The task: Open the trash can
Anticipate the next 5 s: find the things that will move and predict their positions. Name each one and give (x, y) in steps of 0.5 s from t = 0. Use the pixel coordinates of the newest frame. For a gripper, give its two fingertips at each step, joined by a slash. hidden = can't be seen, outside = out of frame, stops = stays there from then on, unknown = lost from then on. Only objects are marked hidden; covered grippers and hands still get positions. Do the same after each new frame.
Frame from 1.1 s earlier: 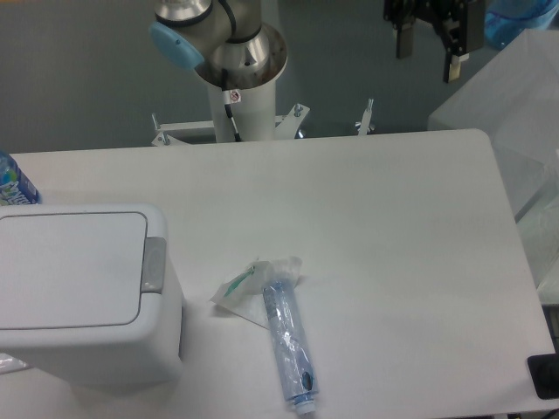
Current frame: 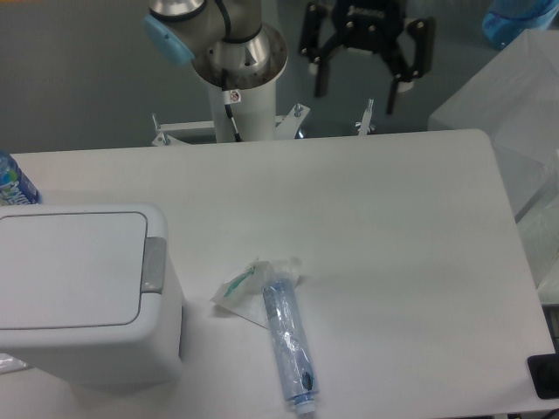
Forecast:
white trash can lid: (68, 270) (68, 270) (68, 270) (68, 270) (68, 270) (68, 270) (68, 270) (68, 270) (68, 270) (68, 270) (56, 267)
gripper: (389, 109)/(322, 94) (322, 140)/(253, 122) (265, 193)/(192, 176) (231, 249)/(158, 236) (227, 265)/(157, 254) (229, 270)/(160, 261) (229, 277)/(161, 268) (230, 278)/(162, 269) (231, 280)/(163, 271) stops

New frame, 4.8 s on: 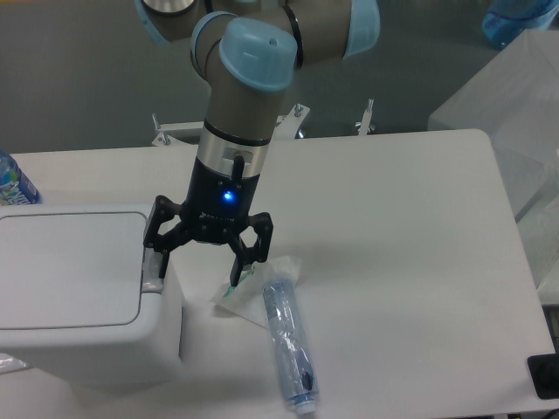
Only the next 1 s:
white trash can lid: (68, 270) (42, 264) (15, 258)

